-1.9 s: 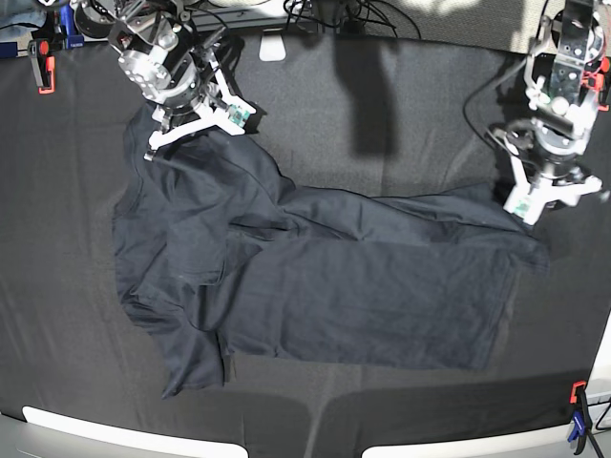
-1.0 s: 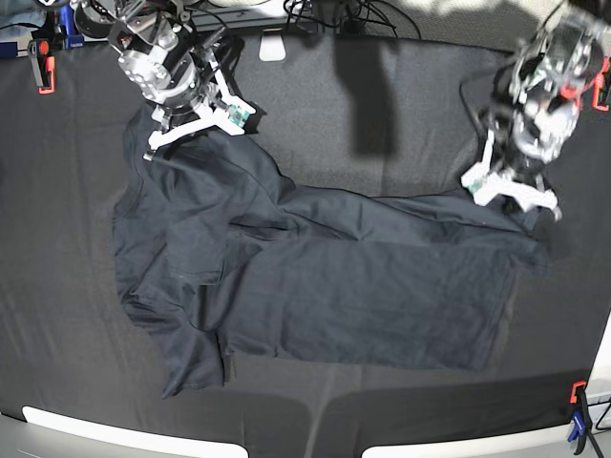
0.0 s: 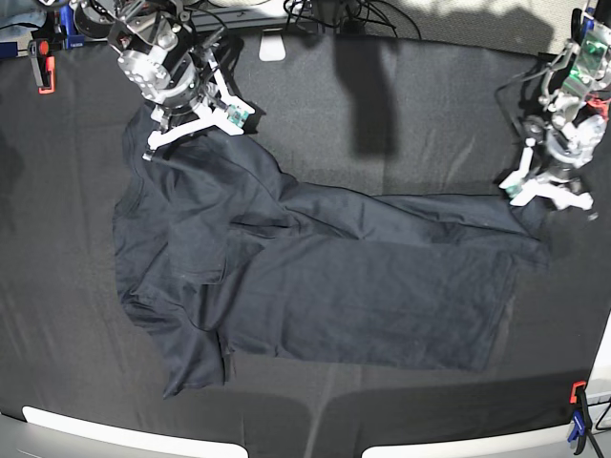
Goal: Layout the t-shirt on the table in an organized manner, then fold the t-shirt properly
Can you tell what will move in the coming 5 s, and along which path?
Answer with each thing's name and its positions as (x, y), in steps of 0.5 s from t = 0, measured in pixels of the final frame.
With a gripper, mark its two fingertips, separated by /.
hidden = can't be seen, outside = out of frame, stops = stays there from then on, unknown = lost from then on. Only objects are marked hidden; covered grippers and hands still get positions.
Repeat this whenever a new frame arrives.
dark grey t-shirt: (300, 269) (299, 263) (297, 257) (294, 234) (297, 206) (298, 193) (297, 190) stops
robot's left gripper: (548, 207)/(539, 193) (495, 206)/(489, 190) (515, 197)/(515, 197) (506, 168)/(506, 167) (544, 109)/(544, 109) (555, 115)/(546, 102) (560, 117)/(548, 101) (554, 114)/(542, 100) (550, 113)/(538, 98) stops
robot's right gripper: (199, 130)/(199, 131) (199, 130)/(199, 131) (196, 122)/(195, 123) (133, 93)/(132, 94) (116, 66)/(116, 67) (106, 56)/(100, 76) (164, 83)/(153, 104) (188, 120)/(181, 142) (197, 123)/(190, 145) (212, 127)/(204, 148) (212, 137)/(211, 138)

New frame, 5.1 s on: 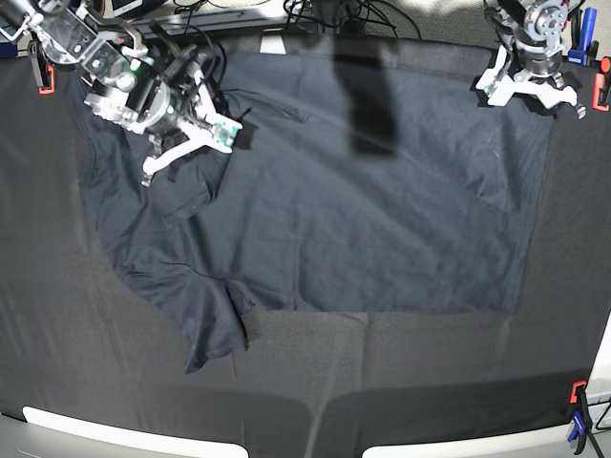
robot's left gripper: (550, 113)/(538, 98) (550, 113)/(538, 98) (562, 123)/(550, 109) (581, 141)/(569, 128) (519, 308)/(498, 298) (525, 367)/(508, 370) (521, 298)/(508, 303) (504, 290)/(490, 294) (497, 298)/(484, 301) (490, 299)/(490, 299) (490, 297)/(490, 297)
robot's right gripper: (215, 142)/(215, 143) (229, 206)/(229, 207) (218, 237)/(217, 238) (259, 250)/(234, 273) (144, 301)/(111, 305) (147, 285)/(115, 288) (147, 278)/(115, 281) (147, 275)/(115, 278) (148, 277)/(116, 280) (167, 329)/(138, 329) (225, 354)/(199, 353)

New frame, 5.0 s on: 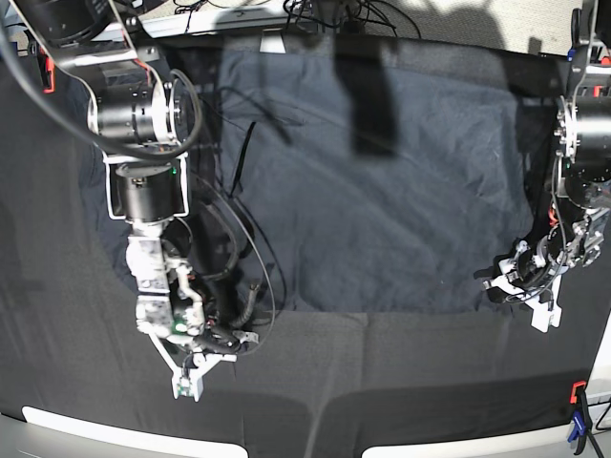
dark grey t-shirt: (296, 188) (296, 188) (296, 188) (296, 188) (296, 188) (298, 186) (299, 177) (293, 146) (291, 135) stops
robot's left gripper: (490, 297)/(490, 297) (490, 296)/(490, 296) (490, 296)/(490, 296) (491, 296)/(490, 296) (486, 306)/(486, 306) (496, 295)/(496, 295) (492, 264)/(491, 264) (516, 181)/(516, 181) (514, 171)/(513, 171) stops
robot's right gripper: (225, 354)/(199, 353) (209, 350)/(182, 347) (215, 327)/(189, 324) (197, 309)/(196, 309) (198, 322)/(197, 322) (223, 300)/(222, 300) (204, 269)/(203, 269) (179, 197)/(178, 197) (182, 150)/(157, 162) (256, 208)/(227, 222) (273, 193)/(246, 205)

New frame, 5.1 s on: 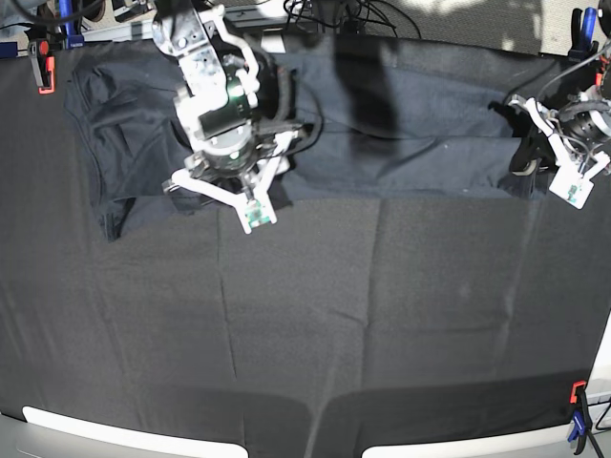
dark grey t-shirt: (291, 135) (291, 135) (291, 135) (291, 135) (291, 135) (291, 135) (296, 143) (300, 161) (303, 183) (301, 180) (296, 161)
robot's left gripper: (514, 171)/(514, 171) (514, 175)/(513, 175) (514, 175)/(513, 175) (514, 175)/(513, 175) (514, 175)/(513, 174) (514, 175)/(513, 174) (515, 200)/(514, 200) (516, 286)/(515, 286) (522, 302)/(522, 302) (511, 286)/(510, 286) (491, 188)/(490, 187)
robot's right gripper: (264, 196)/(237, 208) (252, 207)/(251, 208) (248, 210)/(246, 212) (280, 197)/(254, 211) (242, 194)/(217, 206) (219, 209)/(218, 210) (218, 265)/(217, 265) (167, 336)/(167, 336) (169, 381)/(168, 381) (193, 365)/(193, 365) (199, 214)/(198, 215)

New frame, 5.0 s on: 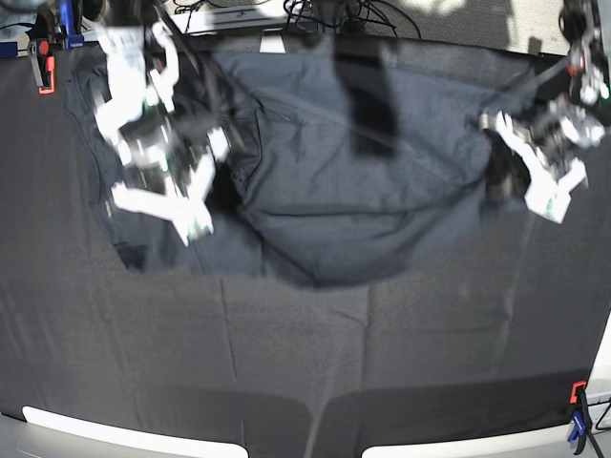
dark grey t-shirt: (296, 161) (290, 146) (291, 141) (289, 137) (289, 137) (289, 137) (296, 142) (307, 152) (300, 150) (298, 147) (297, 145)
robot's left gripper: (491, 188)/(490, 187) (489, 148)/(489, 147) (529, 170)/(529, 170) (539, 161)/(524, 154) (545, 168)/(519, 157) (546, 165)/(522, 157) (533, 169)/(532, 168) (521, 296)/(520, 296) (482, 290)/(481, 289) (491, 171)/(491, 170) (532, 130)/(532, 130)
robot's right gripper: (199, 214)/(198, 215) (157, 175)/(157, 176) (148, 168)/(148, 168) (130, 155)/(129, 156) (130, 155)/(129, 156) (130, 155)/(129, 156) (130, 155)/(129, 156) (129, 156)/(129, 156) (127, 157)/(127, 157) (127, 157)/(127, 157) (122, 159)/(121, 159)

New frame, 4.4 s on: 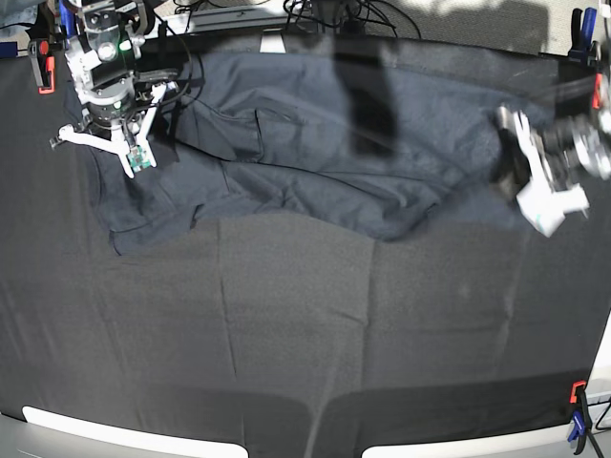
robot's left gripper: (489, 181)/(488, 180) (532, 135)/(531, 134) (521, 131)/(521, 131) (521, 131)/(521, 130) (503, 126)/(503, 125) (504, 126)/(503, 126) (504, 127)/(503, 126) (504, 127)/(503, 126) (504, 127)/(503, 126) (504, 127)/(503, 126) (505, 133)/(504, 132)
robot's right gripper: (127, 157)/(127, 157) (121, 159)/(121, 159) (110, 148)/(109, 149) (160, 187)/(129, 203) (188, 192)/(163, 205) (187, 177)/(166, 189) (175, 213)/(174, 214) (173, 223)/(172, 224) (172, 223)/(171, 223) (168, 225)/(167, 226) (175, 213)/(174, 214)

